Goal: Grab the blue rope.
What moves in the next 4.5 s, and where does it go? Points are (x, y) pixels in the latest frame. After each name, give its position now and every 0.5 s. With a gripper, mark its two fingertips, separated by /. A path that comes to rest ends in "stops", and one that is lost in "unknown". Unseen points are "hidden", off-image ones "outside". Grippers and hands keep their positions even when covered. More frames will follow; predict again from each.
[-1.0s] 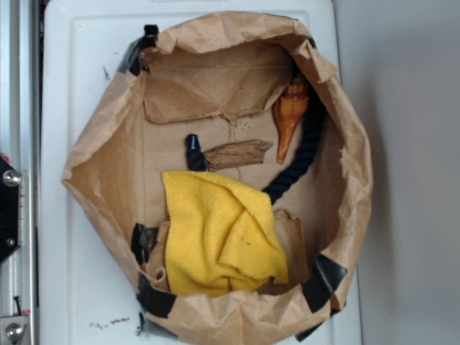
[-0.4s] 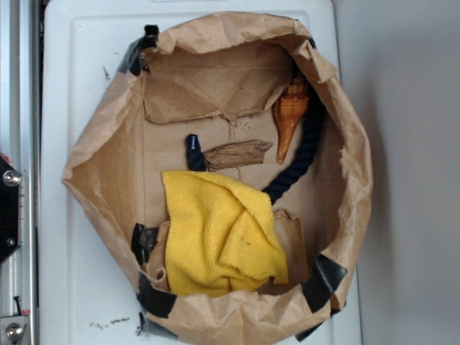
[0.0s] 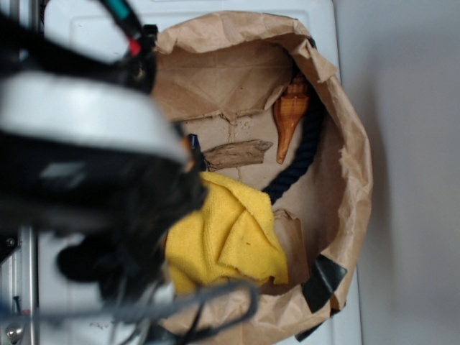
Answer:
black robot gripper: (162, 147)/(162, 201) (202, 141)/(202, 192) (243, 135)/(243, 183) (273, 135)/(273, 181) (292, 140)/(292, 187) (301, 149)/(301, 196) (298, 158)/(298, 205) (296, 165)/(296, 211) (285, 166)/(285, 208) (286, 177)/(286, 201)

